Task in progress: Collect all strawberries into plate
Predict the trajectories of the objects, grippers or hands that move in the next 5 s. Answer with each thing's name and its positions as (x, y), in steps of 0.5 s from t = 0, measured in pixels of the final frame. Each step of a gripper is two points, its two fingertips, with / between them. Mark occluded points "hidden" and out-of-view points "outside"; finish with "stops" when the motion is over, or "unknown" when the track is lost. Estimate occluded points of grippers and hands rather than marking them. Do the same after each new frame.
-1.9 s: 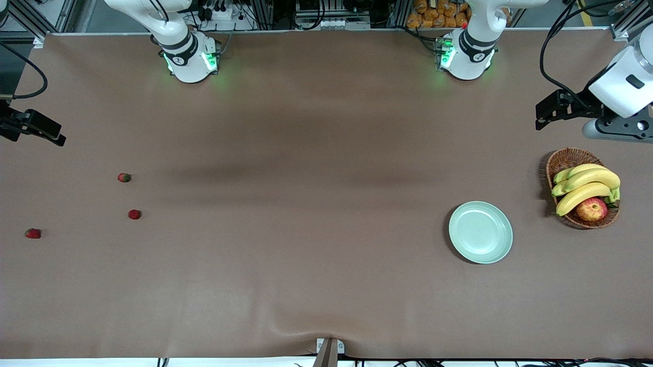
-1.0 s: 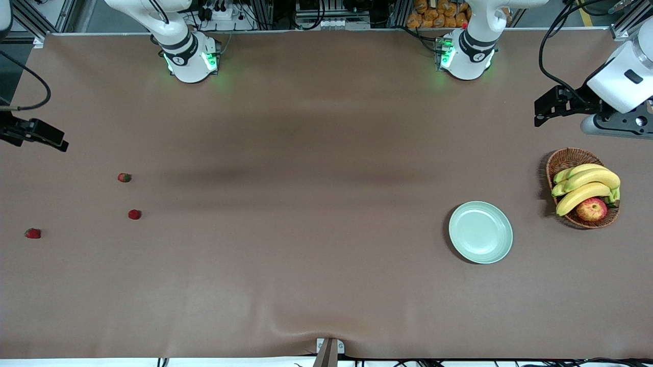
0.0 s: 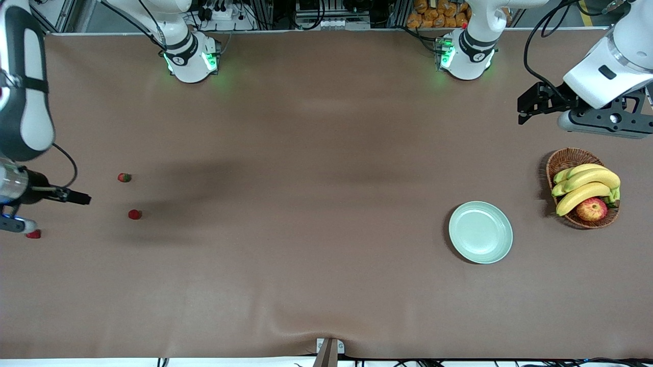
red strawberry: (135, 214) (135, 214) (135, 214) (135, 214) (135, 214) (135, 214) (135, 214) (135, 214) (148, 213) (172, 213) (218, 212)
robot's right gripper: (55, 193)/(87, 200) (73, 201)/(103, 207) (81, 206)/(109, 211) (101, 211)/(127, 216) (113, 211)/(136, 215) (122, 212)/(139, 215) (127, 213)/(136, 214) (129, 214)/(137, 215) (132, 212)/(140, 213) (165, 211)/(173, 214) (214, 211)/(220, 215)

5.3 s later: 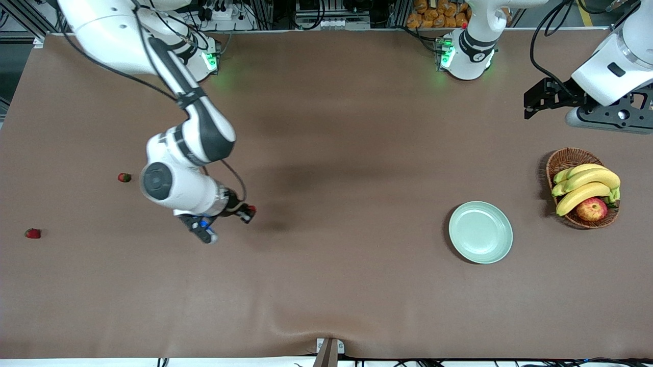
red strawberry: (251, 211) (294, 202) (322, 190) (324, 190) (325, 190) (325, 190) (325, 190) hidden hidden hidden hidden
robot's left gripper: (526, 116)/(572, 122) (524, 116)/(569, 121) (523, 116)/(567, 122) (520, 117)/(565, 123) (489, 133)/(530, 139) (415, 162)/(450, 169) (350, 183)/(381, 186) (315, 185)/(343, 187) (308, 188)/(334, 191) stops
robot's right gripper: (245, 208)/(251, 213) (290, 199)/(295, 205) (318, 185)/(323, 191) (321, 185)/(327, 192) (308, 184)/(325, 204) (275, 195)/(292, 219) (212, 204)/(234, 225) (146, 210)/(171, 224) (123, 205)/(150, 213) (105, 190)/(129, 195) (107, 179)/(130, 183)

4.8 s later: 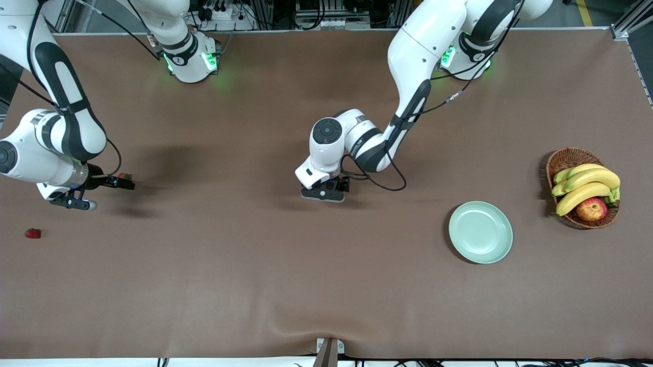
red strawberry: hidden hidden hidden hidden hidden (499, 231) (508, 236) (519, 241) (475, 233) hidden (498, 240)
red strawberry with green top: (124, 177) (124, 177) (124, 177) (124, 177) (144, 183) (167, 190) (218, 196) (281, 201) (313, 194) stops
robot's left gripper: (312, 190)/(337, 193) (314, 190)/(332, 192) (318, 191)/(327, 191) (329, 200)/(339, 199) (396, 214)/(406, 210) (478, 235)/(489, 233) (518, 242)/(529, 242) (518, 246)/(528, 247) (473, 235)/(482, 237) (474, 235)/(495, 240) (442, 224)/(472, 231)
robot's right gripper: (108, 182)/(132, 186) (108, 175)/(128, 178) (115, 174)/(129, 177) (119, 176)/(128, 177) (114, 179)/(123, 181) (146, 187)/(155, 191) (216, 188)/(223, 194) (278, 195)/(284, 202) (310, 188)/(316, 195) (312, 185)/(321, 196) (296, 187)/(311, 209)

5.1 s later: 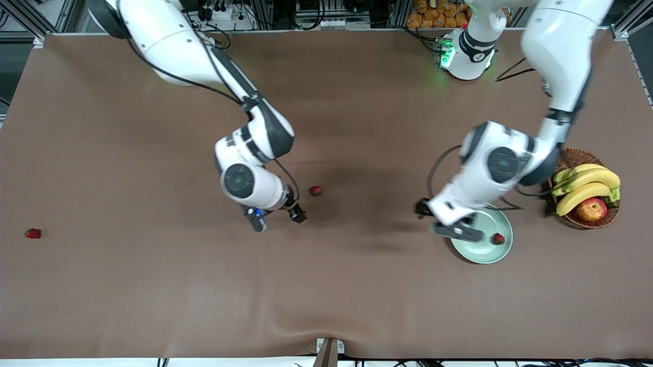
robot's left gripper: (421, 218)/(451, 223) (342, 191)/(370, 191) (311, 188)/(338, 184) (307, 192)/(332, 188) (304, 190)/(329, 187) (312, 192)/(323, 190) (312, 195)/(321, 194) (356, 224)/(365, 221) (415, 236)/(425, 233) (455, 236)/(465, 234) (471, 241)/(481, 239)
robot's right gripper: (288, 189)/(302, 212) (244, 192)/(262, 215) (185, 188)/(208, 209) (117, 191)/(143, 204) (67, 189)/(96, 193) (34, 191)/(64, 191) (24, 190)/(55, 189) (22, 201)/(51, 196) (11, 218)/(42, 211) (10, 228)/(40, 221) (12, 232)/(37, 226)

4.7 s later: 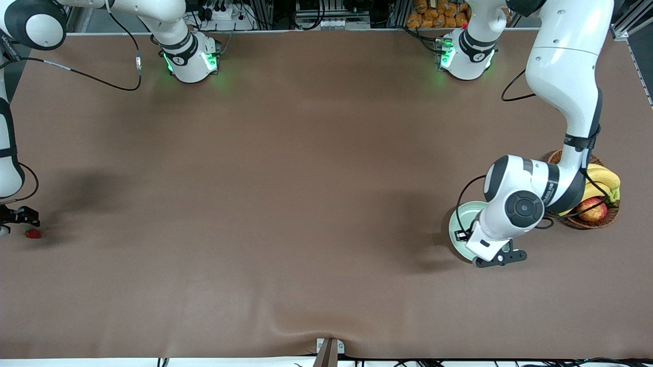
red strawberry: (34, 233) (34, 233) (34, 233) (34, 233) (34, 233) (42, 230) (50, 227) (67, 224) (115, 224) (171, 220) (223, 215)
robot's left gripper: (465, 239)/(475, 237) (470, 240)/(482, 237) (459, 241)/(487, 237) (443, 230)/(475, 227) (402, 214)/(433, 212) (369, 196)/(401, 196) (351, 180)/(383, 177) (338, 178)/(369, 172) (321, 183)/(350, 176) (325, 191)/(354, 181) (323, 192)/(352, 182)
robot's right gripper: (9, 230)/(37, 223) (15, 234)/(39, 228) (18, 237)/(38, 232) (23, 236)/(34, 234) (25, 235)/(36, 233) (36, 235)/(45, 233) (39, 230)/(48, 229) (53, 226)/(63, 226) (103, 223)/(112, 227) (163, 217)/(172, 223) (214, 212)/(222, 219)

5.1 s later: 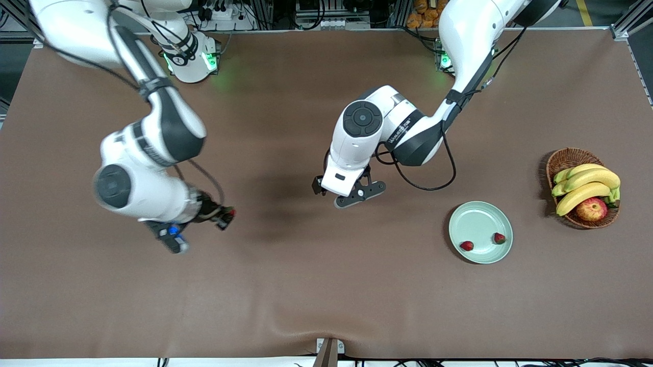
red strawberry: (230, 214) (276, 206) (304, 201) (320, 194) (320, 195) (320, 195) hidden hidden hidden hidden hidden
robot's left gripper: (323, 192)/(351, 182) (337, 208)/(366, 196) (376, 192)/(411, 190) (370, 189)/(405, 188) (369, 190)/(403, 189) (345, 194)/(377, 192) (319, 198)/(348, 197) (309, 189)/(335, 191) (309, 194)/(335, 197) (309, 193)/(332, 197) (316, 197)/(325, 198)
robot's right gripper: (222, 211)/(229, 217) (271, 202)/(278, 208) (301, 195)/(307, 201) (313, 189)/(319, 195) (309, 190)/(319, 201) (291, 189)/(309, 210) (254, 204)/(272, 226) (203, 211)/(223, 233) (150, 204)/(175, 223) (120, 186)/(152, 200) (66, 164)/(106, 173)

